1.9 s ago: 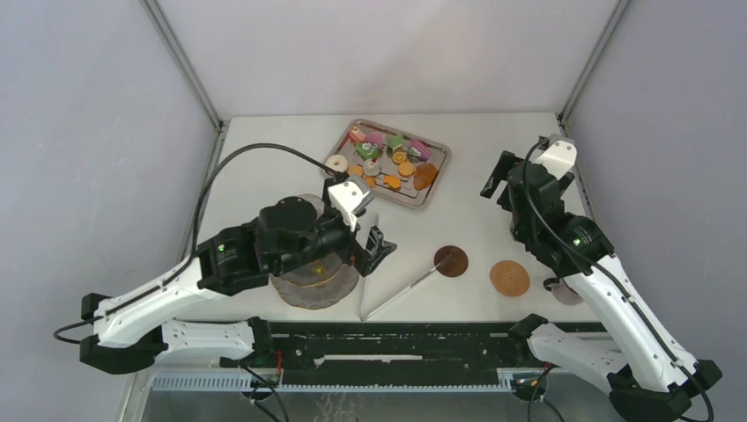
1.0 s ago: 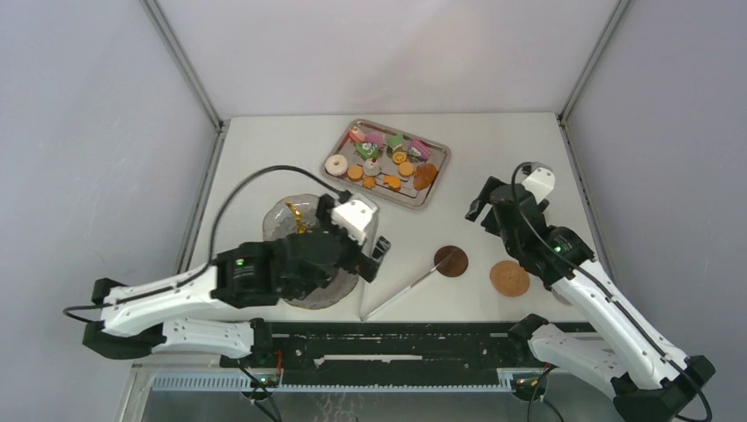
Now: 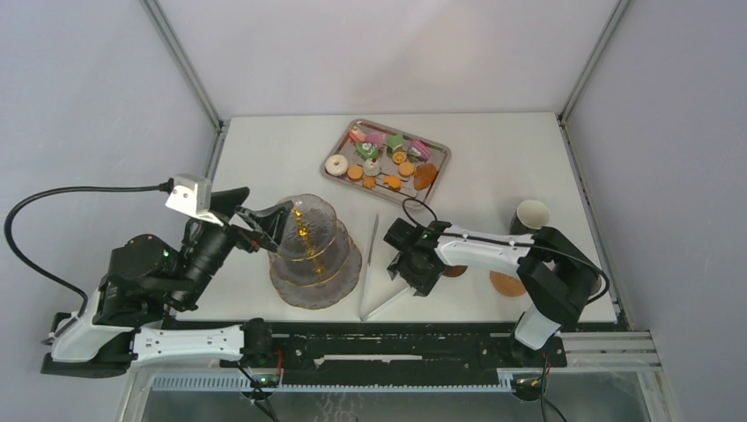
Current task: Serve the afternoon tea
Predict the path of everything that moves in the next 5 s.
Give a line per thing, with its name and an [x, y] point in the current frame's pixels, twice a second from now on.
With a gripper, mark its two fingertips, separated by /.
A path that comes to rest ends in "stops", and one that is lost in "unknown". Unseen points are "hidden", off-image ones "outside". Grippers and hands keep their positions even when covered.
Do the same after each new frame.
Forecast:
metal tongs: [389, 277] [382, 279] [425, 223] [465, 178] [472, 179] stops
three-tier glass cake stand: [310, 254] [305, 255] [305, 255] [305, 255] [305, 255] [305, 255] [305, 255] [294, 247] [283, 233] [293, 225] [294, 224]
robot's left gripper: [251, 188]/[291, 201] [255, 193]/[294, 208] [245, 193]/[283, 206] [276, 186]/[320, 200] [247, 189]/[293, 189] [280, 215]/[320, 205] [276, 214]/[299, 205] [271, 201]/[271, 201] [264, 184]/[264, 184] [270, 175]/[271, 175] [249, 170]/[284, 161]
robot's right gripper: [395, 279]/[415, 293] [403, 289]/[403, 289] [437, 223]/[437, 223] [498, 174]/[498, 174] [494, 177]/[504, 182] [488, 171]/[507, 182] [487, 164]/[506, 175] [486, 170]/[506, 182] [474, 185]/[496, 193] [479, 197]/[494, 204] [486, 202]/[486, 202]

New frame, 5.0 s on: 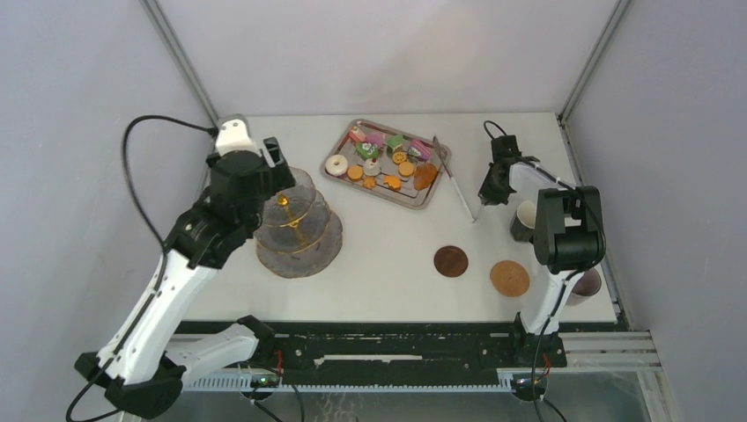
metal tongs: [469, 182] [485, 176] [484, 181] [481, 180] [480, 180] [480, 179] [484, 178] [482, 185] stops
robot's left gripper: [247, 170]/[282, 160] [220, 173]/[255, 161] [232, 175]/[268, 166] [241, 176]/[276, 167] [243, 176]/[278, 168] [248, 175]/[282, 168] [251, 176]/[285, 169] [255, 177]/[290, 171] [257, 177]/[292, 172] stops
robot's right gripper: [487, 202]/[487, 202] [504, 199]/[504, 199] [490, 192]/[511, 202] [478, 193]/[504, 202] [470, 198]/[498, 203] [471, 192]/[499, 197] [481, 192]/[490, 194] [476, 202]/[485, 203] [465, 202]/[493, 206] [466, 193]/[493, 197] [476, 195]/[480, 196]

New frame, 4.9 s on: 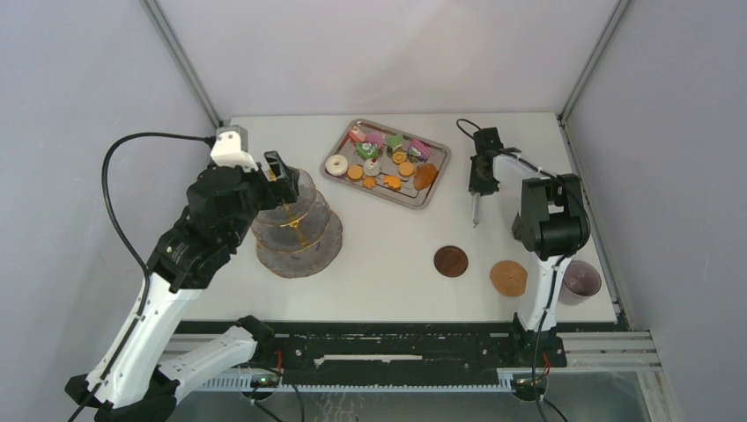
metal tongs: [479, 185] [479, 193] [479, 197] [479, 197] [479, 197] [479, 197] [476, 196] [482, 190] [494, 185] stops
robot's left gripper: [261, 175]/[296, 170] [263, 173]/[298, 169] [263, 164]/[304, 163] [275, 160]/[316, 162] [278, 161]/[319, 164] [281, 164]/[321, 167] [288, 161]/[328, 165] [333, 133]/[373, 137] [368, 158]/[393, 160] [383, 182]/[395, 183] [383, 190]/[394, 191]
robot's right gripper: [476, 193]/[480, 193] [464, 203]/[488, 204] [467, 187]/[495, 188] [464, 188]/[492, 190] [465, 198]/[492, 200] [465, 198]/[488, 199] [470, 197]/[478, 197] [480, 188]/[482, 188] [493, 185]/[496, 186] [489, 188]/[492, 188] [486, 188]/[489, 188]

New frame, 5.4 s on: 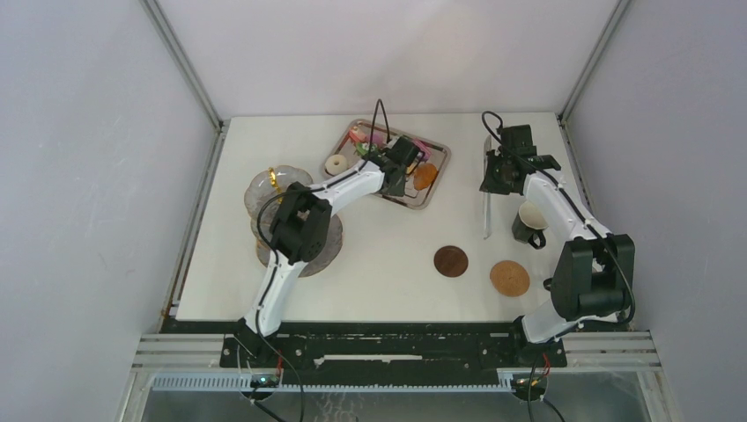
metal tongs: [487, 189] [487, 189] [487, 189] [487, 189] [491, 187] [486, 194] [462, 216] [436, 235] [431, 231] stops
metal tray of pastries: [386, 162] [385, 164] [384, 170] [389, 176] [394, 181] stops
robot's left gripper: [384, 190]/[395, 191] [387, 192]/[397, 194] [396, 205]/[406, 206] [410, 215]/[421, 217] [422, 221]/[433, 223] [416, 193]/[439, 198] [359, 162]/[389, 173] [219, 175]/[254, 164] [215, 184]/[250, 170] stops
robot's right gripper: [484, 189]/[487, 189] [484, 189]/[486, 190] [484, 190]/[487, 190] [484, 190]/[487, 191] [488, 186]/[491, 186] [485, 192]/[488, 192] [449, 218]/[451, 218] [428, 238]/[435, 236] [423, 232]/[434, 228] stops

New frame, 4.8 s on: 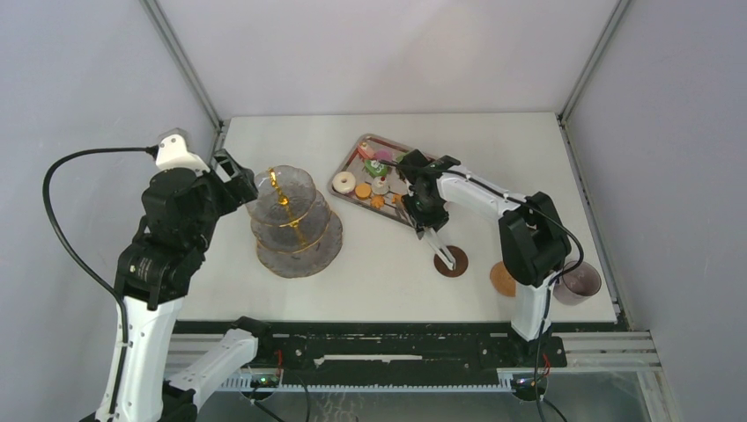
metal tongs: [427, 232] [428, 230] [432, 222] [434, 222] [417, 234] [395, 245] [374, 257] [366, 249] [364, 247] [378, 245] [401, 237]
orange fish-shaped cookie: [400, 202] [401, 200] [404, 193] [404, 189] [384, 197] [361, 214] [339, 231] [331, 222] stops
robot's left gripper: [215, 185]/[250, 171] [212, 185]/[247, 170] [198, 189]/[230, 170] [199, 223]/[222, 198] [220, 239]/[238, 215] [236, 244]/[253, 222] [241, 246]/[260, 225] [224, 244]/[244, 220] [224, 246]/[244, 222] [223, 242]/[244, 218] [220, 237]/[241, 214]
robot's right gripper: [421, 236]/[433, 232] [421, 236]/[432, 232] [424, 227]/[434, 223] [427, 223]/[438, 219] [407, 237]/[417, 231] [378, 267]/[387, 259] [366, 261]/[375, 253] [362, 252]/[371, 244] [357, 248]/[368, 240] [368, 249]/[377, 243] [407, 238]/[414, 234]

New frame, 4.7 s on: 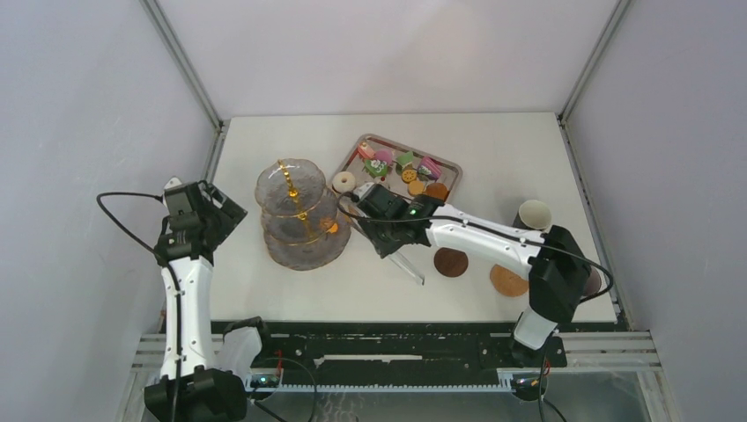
metal tongs: [385, 244] [417, 231] [417, 226] [397, 218] [412, 227] stops
robot's left gripper: [220, 235]/[241, 212] [212, 229]/[234, 204] [208, 225]/[231, 201] [212, 224]/[235, 200] stops
robot's right gripper: [381, 248]/[389, 243] [423, 225]/[431, 222] [409, 235]/[419, 231] [391, 222]/[402, 218] [409, 235]/[420, 230] [407, 228]/[418, 224] [403, 229]/[415, 224] [410, 233]/[423, 228] stops

